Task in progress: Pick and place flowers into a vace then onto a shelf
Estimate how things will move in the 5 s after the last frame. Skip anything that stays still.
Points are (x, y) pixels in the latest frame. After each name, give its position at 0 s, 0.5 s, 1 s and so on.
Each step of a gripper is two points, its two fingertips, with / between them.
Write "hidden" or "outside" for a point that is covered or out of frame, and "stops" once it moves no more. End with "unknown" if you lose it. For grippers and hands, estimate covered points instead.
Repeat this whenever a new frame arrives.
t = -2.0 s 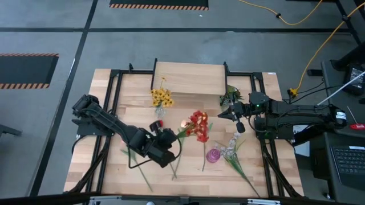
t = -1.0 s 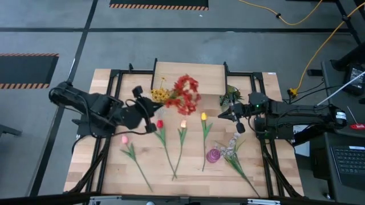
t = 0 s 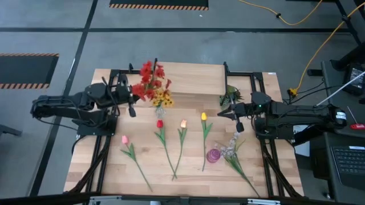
red flower bunch: (150, 83) (146, 83) (146, 79) (150, 76) (147, 73) (148, 73) (156, 75) (162, 79) (163, 82) (160, 82) (158, 81)
robot's left gripper: (150, 90)/(150, 91) (151, 90)/(151, 90) (152, 90)/(152, 90) (153, 88)/(153, 88) (151, 84)/(151, 84) (153, 88)/(154, 88) (157, 90)/(157, 90) (160, 93)/(160, 93) (160, 97)/(160, 97) (157, 93)/(159, 96) (153, 94)/(155, 98)

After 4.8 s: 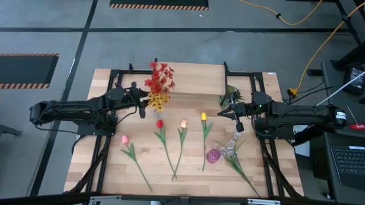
red flower bunch: (159, 81) (156, 80) (155, 80) (155, 80) (155, 80) (155, 80) (155, 80) (152, 82) stops
robot's left gripper: (155, 94)/(156, 99) (153, 96)/(154, 99) (154, 101)/(154, 101) (150, 97)/(151, 98) (150, 97)/(150, 99) (149, 97)/(149, 99) (148, 93)/(149, 94) (146, 91)/(147, 92) (146, 91)/(148, 96) (146, 89)/(148, 95) (148, 88)/(152, 94)

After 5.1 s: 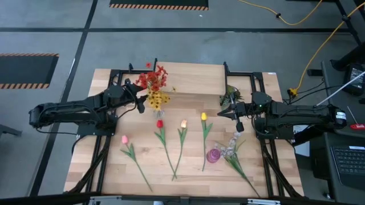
red flower bunch: (152, 83) (146, 82) (141, 81) (140, 81) (143, 80) stops
yellow flower bunch: (158, 100) (155, 95) (152, 90) (152, 89) (157, 90) (158, 88) stops
clear glass vase: (159, 112) (158, 108) (158, 104) stops
robot's left gripper: (149, 87)/(152, 94) (152, 90)/(155, 96) (153, 96)/(153, 96) (152, 95)/(152, 95) (152, 93)/(153, 95) (150, 91)/(152, 97) (148, 96)/(148, 102) (145, 95)/(147, 100) (144, 91)/(146, 96) (147, 87)/(150, 94) (149, 86)/(153, 92)

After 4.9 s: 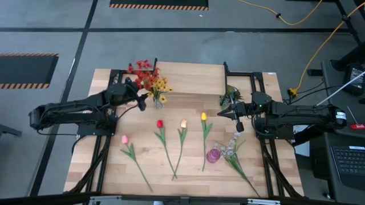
robot's left gripper: (148, 86)/(152, 92) (151, 89)/(152, 91) (153, 94)/(153, 94) (153, 97)/(153, 97) (153, 93)/(155, 98) (148, 92)/(151, 99) (145, 98)/(146, 105) (148, 122)/(148, 122) (160, 134)/(160, 134) (166, 141)/(166, 141) (169, 144)/(169, 144)
robot's right gripper: (218, 115)/(218, 114) (218, 115)/(218, 114) (218, 115)/(218, 114) (218, 115)/(218, 114) (218, 115)/(218, 114) (218, 115)/(218, 114) (218, 115)/(218, 114) (218, 120)/(218, 120) (223, 127)/(223, 127) (227, 146)/(227, 146) (244, 165)/(244, 165)

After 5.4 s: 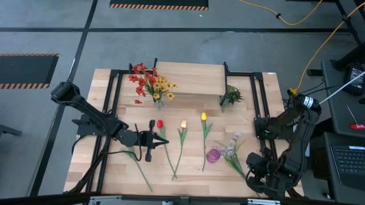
white flower bunch: (235, 160) (235, 160) (235, 160) (235, 160) (234, 157) (234, 150) (234, 133) (228, 121) (218, 121) (208, 121) (209, 124)
robot's left gripper: (169, 142)/(169, 142) (171, 137)/(171, 137) (171, 136)/(171, 136) (171, 136)/(171, 136) (171, 136)/(171, 136) (171, 136)/(171, 136) (171, 136)/(171, 137) (171, 136)/(171, 137) (173, 133)/(173, 135) (174, 131)/(174, 134) (174, 129)/(175, 134)
robot's right gripper: (249, 167)/(249, 167) (246, 173)/(248, 169) (244, 174)/(247, 168) (240, 175)/(243, 170) (243, 171)/(246, 166) (244, 160)/(244, 160) (241, 140)/(241, 140) (235, 130)/(235, 130) (234, 125)/(234, 125) (219, 131)/(219, 131) (211, 131)/(211, 131)

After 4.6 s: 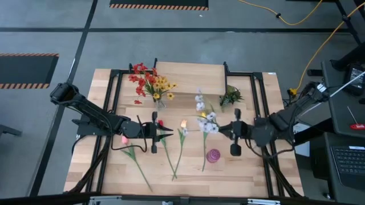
white flower bunch: (206, 121) (211, 124) (220, 124) (220, 128) (221, 130) (221, 130) (221, 130) (221, 130) stops
robot's left gripper: (174, 131)/(174, 134) (176, 128)/(176, 133) (192, 125)/(192, 132) (200, 124)/(200, 132) (206, 130)/(205, 138) (209, 130)/(208, 138) (209, 131)/(208, 139) (214, 132)/(212, 140) (214, 133)/(212, 141) (213, 135)/(212, 137) (213, 137)/(212, 137)
robot's right gripper: (215, 130)/(215, 130) (211, 133)/(211, 133) (210, 133)/(210, 133) (212, 137)/(212, 137) (212, 137)/(212, 137) (212, 137)/(212, 137) (212, 137)/(212, 137) (212, 137)/(212, 137) (212, 137)/(212, 137) (212, 137)/(212, 137) (214, 139)/(211, 134)

